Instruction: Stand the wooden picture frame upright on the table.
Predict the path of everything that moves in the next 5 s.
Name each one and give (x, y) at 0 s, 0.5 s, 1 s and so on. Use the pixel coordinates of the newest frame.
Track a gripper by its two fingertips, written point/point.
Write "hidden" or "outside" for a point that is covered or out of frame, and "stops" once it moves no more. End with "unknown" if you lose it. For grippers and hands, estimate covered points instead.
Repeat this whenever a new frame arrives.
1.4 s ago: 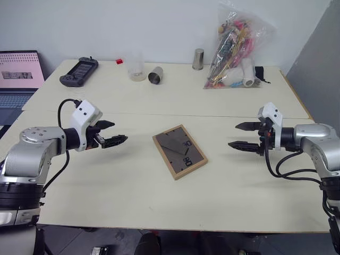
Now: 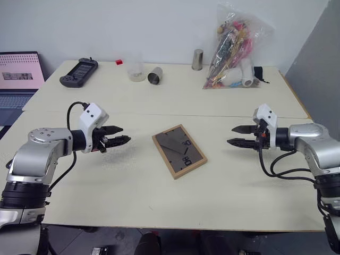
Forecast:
wooden picture frame: (180, 151) (180, 151) (180, 151) (182, 151) (182, 150) (181, 150) (179, 150) (178, 150) (177, 150) (174, 148) (170, 147)
left gripper: (123, 130)/(131, 138) (133, 137)/(136, 140) (147, 145)/(147, 146) (158, 142)/(158, 143) (159, 141)/(159, 142) (161, 139)/(161, 141) (159, 137)/(159, 139) (155, 139)/(152, 142) (159, 144)/(153, 151) (167, 151)/(161, 158) (172, 159)/(167, 164)
right gripper: (231, 130)/(227, 141) (223, 138)/(221, 142) (211, 149)/(211, 151) (202, 158)/(202, 160) (204, 158)/(204, 159) (203, 160)/(203, 161) (202, 160)/(202, 161) (206, 151)/(206, 153) (204, 149)/(204, 151) (195, 152)/(195, 154) (190, 155)/(190, 157)

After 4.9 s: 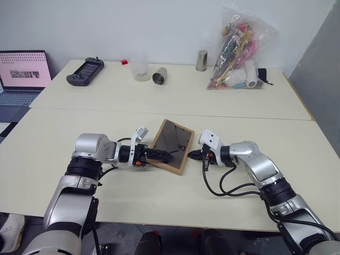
wooden picture frame: (171, 147) (173, 140) (181, 128) (183, 124) (181, 123) (181, 122) (180, 121) (183, 123) (186, 125) (192, 116) (190, 109)
left gripper: (173, 157)/(167, 164) (174, 154)/(169, 158) (182, 147)/(177, 151) (183, 145)/(179, 149) (182, 144)/(177, 148) (181, 143)/(176, 148) (180, 141)/(175, 146) (184, 142)/(179, 148) (188, 144)/(182, 151) (158, 120)/(154, 125) (141, 119)/(155, 130)
right gripper: (188, 155)/(188, 156) (201, 144)/(201, 145) (200, 119)/(195, 127) (191, 108)/(179, 124) (196, 109)/(184, 128) (211, 109)/(201, 131) (219, 100)/(212, 125) (205, 106)/(204, 122) (194, 112)/(198, 121) (200, 107)/(201, 117) (192, 118)/(190, 123)

